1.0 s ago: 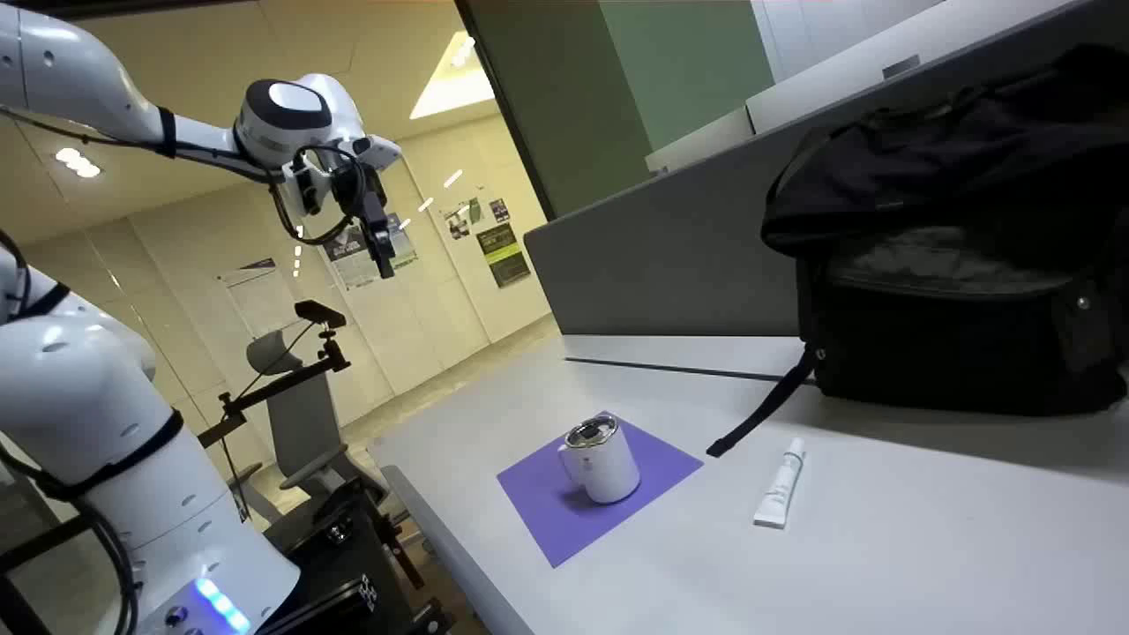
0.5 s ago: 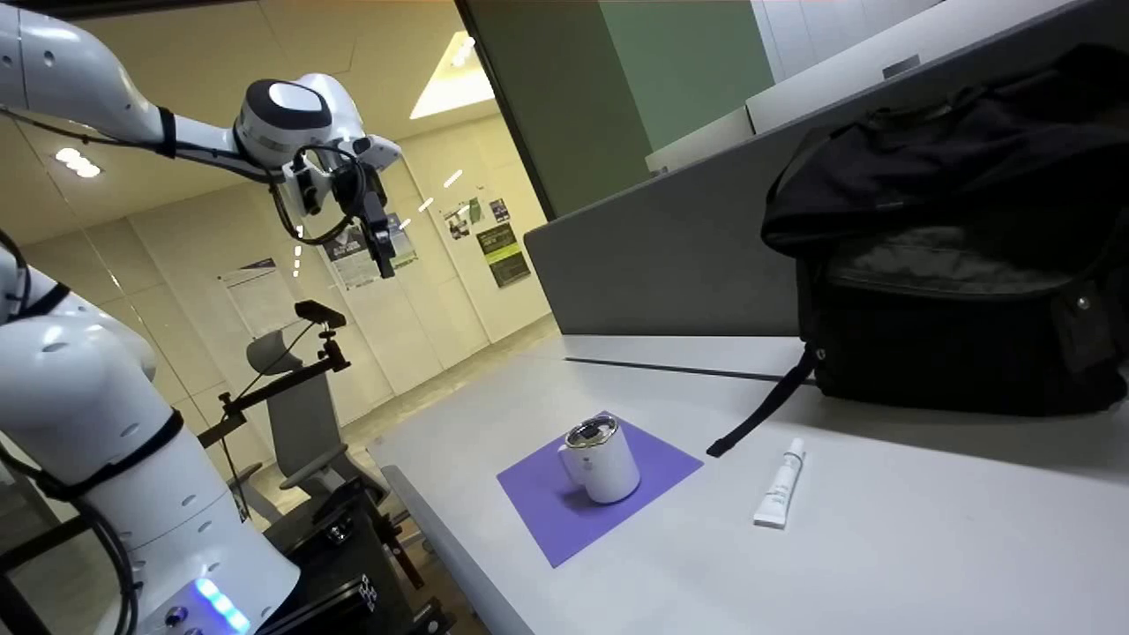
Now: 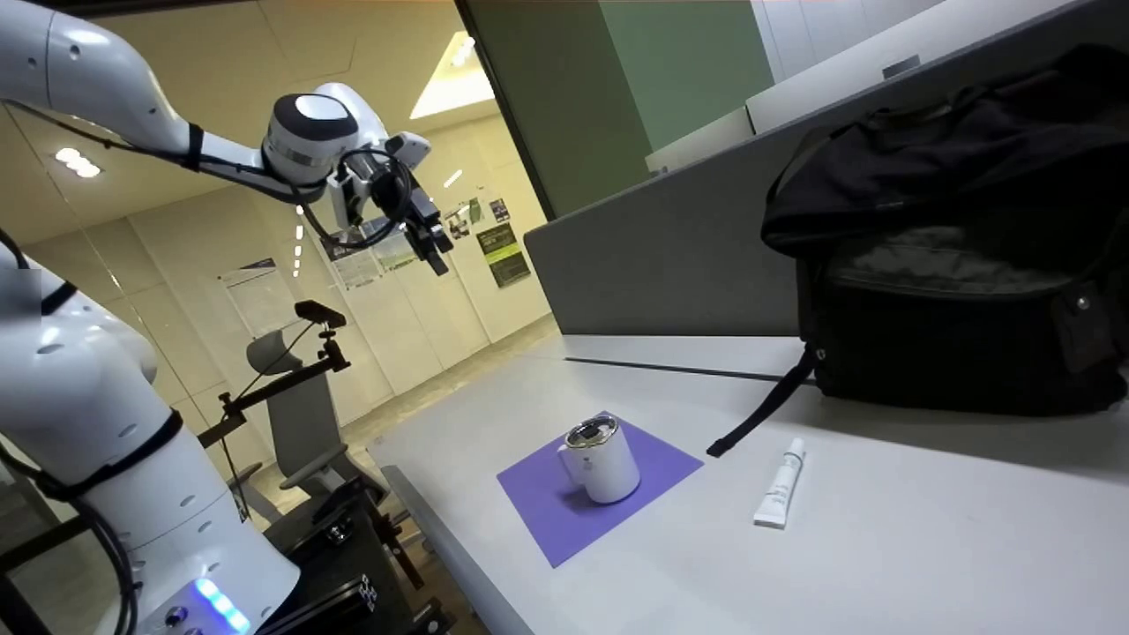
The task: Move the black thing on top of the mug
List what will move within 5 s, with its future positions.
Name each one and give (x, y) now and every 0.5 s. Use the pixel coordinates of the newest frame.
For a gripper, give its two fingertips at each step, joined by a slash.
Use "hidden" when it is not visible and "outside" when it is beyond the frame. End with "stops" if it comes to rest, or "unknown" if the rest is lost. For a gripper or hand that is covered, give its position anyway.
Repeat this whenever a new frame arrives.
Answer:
black robot gripper: (439, 275)/(446, 272) (509, 331)/(516, 328) (521, 349)/(528, 345) (537, 376)/(545, 372) (566, 405)/(575, 400) (579, 423)/(587, 419) (587, 432)/(595, 429) (587, 429)/(595, 425) (587, 425)/(595, 421) (584, 400)/(595, 396) (578, 360)/(595, 355)

